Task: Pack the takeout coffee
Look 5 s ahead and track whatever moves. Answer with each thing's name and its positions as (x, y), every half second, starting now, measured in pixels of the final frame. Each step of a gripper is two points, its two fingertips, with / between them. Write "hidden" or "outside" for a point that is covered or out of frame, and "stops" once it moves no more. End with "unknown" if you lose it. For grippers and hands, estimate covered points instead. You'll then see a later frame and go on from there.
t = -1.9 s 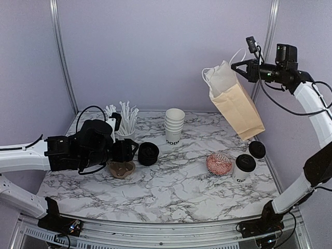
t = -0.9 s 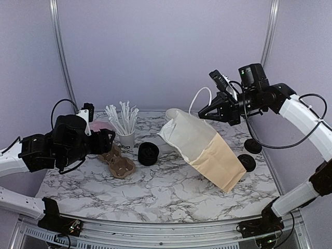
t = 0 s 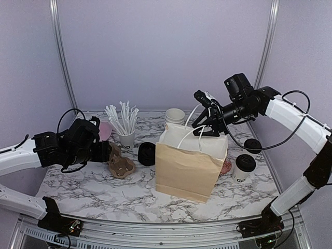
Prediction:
brown paper bag: (190, 162) (190, 162) (192, 160) (194, 158) (197, 157) (195, 155) (194, 160) (192, 162) (192, 161) (194, 157) (194, 163)
robot's left gripper: (96, 149)/(111, 149) (109, 153)/(122, 155) (122, 150)/(135, 154) (137, 147)/(149, 151) (141, 146)/(153, 151) (146, 150)/(157, 155) (142, 150)/(154, 156) (128, 144)/(141, 149) (102, 145)/(116, 146) (102, 150)/(116, 152) (118, 123)/(130, 126)
robot's right gripper: (194, 134)/(193, 127) (204, 135)/(203, 122) (220, 151)/(220, 137) (224, 146)/(225, 131) (233, 142)/(236, 129) (231, 149)/(235, 140) (226, 151)/(227, 140) (220, 141)/(220, 130) (205, 135)/(205, 131) (204, 128)/(204, 128) (203, 135)/(203, 135)

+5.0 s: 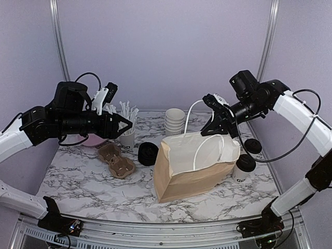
brown paper bag: (193, 164) (175, 170) (190, 162) (192, 161) (194, 162) stops
brown cardboard cup carrier: (117, 161) (117, 161) (117, 161) (117, 161) (130, 172) (133, 175) (133, 175) (133, 175) (133, 175) (133, 174) (132, 171)
white paper cup for straws: (126, 141) (126, 141) (126, 141) (126, 141) hidden (102, 151) stops
bundle of white wrapped straws: (123, 121) (123, 121) (123, 121) (123, 121) (130, 133) (110, 159) (96, 173) stops
robot's left gripper: (120, 122)/(131, 125) (129, 126)/(141, 130) (106, 142)/(118, 145) (118, 166)/(121, 168) (143, 181)/(146, 184) (138, 168)/(143, 172) (130, 161)/(137, 166) (120, 162)/(123, 164) (122, 161)/(132, 167) (120, 159)/(126, 162) (121, 159)/(125, 162)
robot's right gripper: (201, 134)/(201, 134) (182, 143)/(182, 143) (197, 134)/(197, 134) (199, 134)/(199, 134) (200, 134)/(200, 134) (200, 135)/(200, 135) (200, 135)/(200, 135) (200, 137)/(200, 137) stops

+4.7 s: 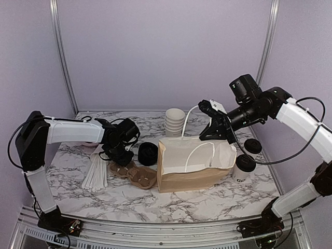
brown paper bag: (195, 163) (195, 163) (195, 163) (196, 163) (196, 163) (196, 163) (196, 163) (196, 164) (195, 165) (192, 169) (189, 172)
brown cardboard cup carrier: (133, 174) (132, 169) (131, 165) (131, 163) (131, 163) (131, 163) (129, 163) (126, 158) (125, 133) (154, 133) (183, 133)
robot's left gripper: (122, 161)/(125, 163) (124, 152)/(130, 155) (117, 147)/(127, 150) (118, 154)/(131, 155) (123, 158)/(132, 158) (127, 159)/(134, 158) (125, 161)/(132, 160) (124, 157)/(129, 157) (126, 123)/(130, 123) (161, 112)/(164, 115) (190, 129)/(192, 134)
robot's right gripper: (201, 138)/(201, 138) (200, 138)/(200, 138) (202, 138)/(202, 138) (202, 138)/(202, 138) (202, 139)/(202, 139) (202, 139)/(202, 139) (202, 139)/(202, 139) (202, 139)/(202, 139) (200, 142)/(200, 142) (196, 144)/(196, 144) (194, 146)/(193, 144)

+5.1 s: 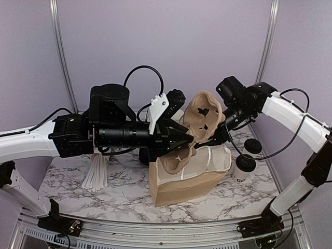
brown paper bag: (188, 173) (189, 171) (189, 169) (189, 171) (188, 173) (189, 175) (187, 180) (188, 185) (188, 187) (188, 186) (186, 184)
brown cardboard cup carrier: (191, 133) (181, 118) (170, 103) (166, 99) (164, 97) (169, 100) (181, 113) (188, 126) (190, 133) (186, 142) (185, 151)
robot's left gripper: (190, 134)/(192, 139) (188, 134)/(190, 139) (168, 106)/(171, 110) (158, 92)/(161, 95) (164, 99)/(167, 101) (167, 99)/(168, 102) (180, 115)/(181, 117) (189, 123)/(189, 125) (189, 133)/(189, 134) (190, 143)/(192, 145) (183, 157)/(185, 160)
robot's right gripper: (195, 146)/(192, 142) (211, 135)/(205, 125) (219, 146)/(213, 134) (197, 149)/(192, 137) (183, 165)/(181, 163) (187, 170)/(184, 164) (189, 163)/(186, 159) (195, 167)/(192, 162) (197, 169)/(193, 164) (196, 168)/(192, 163) (214, 140)/(203, 119)

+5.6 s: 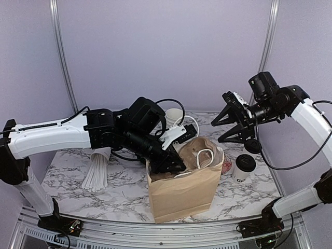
brown cardboard cup carrier: (184, 160) (185, 164) (188, 168) (186, 172) (185, 176) (185, 180) (185, 181) (185, 181) (183, 178) (182, 176) hidden
robot's left gripper: (183, 166)/(184, 169) (182, 171)/(184, 174) (187, 173)/(189, 177) (187, 173)/(188, 177) (185, 178)/(186, 182) (187, 183)/(188, 186) (186, 183)/(188, 186) (184, 180)/(186, 184) (183, 179)/(185, 183) (177, 173)/(179, 176) (179, 178)/(181, 182)
robot's right gripper: (219, 140)/(213, 124) (219, 141)/(214, 125) (214, 140)/(210, 129) (200, 116)/(200, 116) (198, 121)/(197, 118) (205, 123)/(202, 114) (210, 128)/(207, 119) (218, 181)/(209, 167) (208, 176)/(207, 174) (217, 185)/(215, 182) (210, 180)/(206, 173)

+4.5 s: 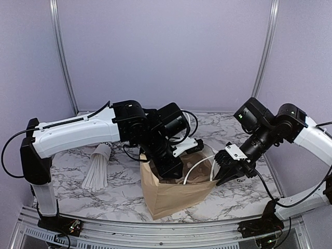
brown paper bag: (178, 181) (179, 178) (178, 178) (177, 177) (177, 176) (177, 176) (177, 176) (178, 176) (181, 189) (185, 214) (185, 219)
brown cardboard cup carrier: (182, 176) hidden hidden hidden hidden hidden hidden hidden hidden (179, 205) (178, 208)
robot's left gripper: (177, 173)/(179, 176) (179, 178)/(181, 182) (174, 183)/(176, 188) (172, 183)/(176, 191) (179, 166)/(185, 177) (176, 141)/(183, 154) (156, 118)/(170, 129) (177, 121)/(180, 122) (198, 133)/(198, 133) (209, 197)/(209, 197) (208, 193)/(208, 193)
robot's right gripper: (217, 185)/(215, 182) (210, 180)/(206, 173) (219, 166)/(210, 148) (219, 163)/(211, 146) (219, 159)/(212, 143) (219, 162)/(210, 143) (206, 170)/(194, 151) (199, 164)/(189, 147) (232, 125)/(227, 107) (232, 120)/(231, 109) (233, 121)/(232, 110)

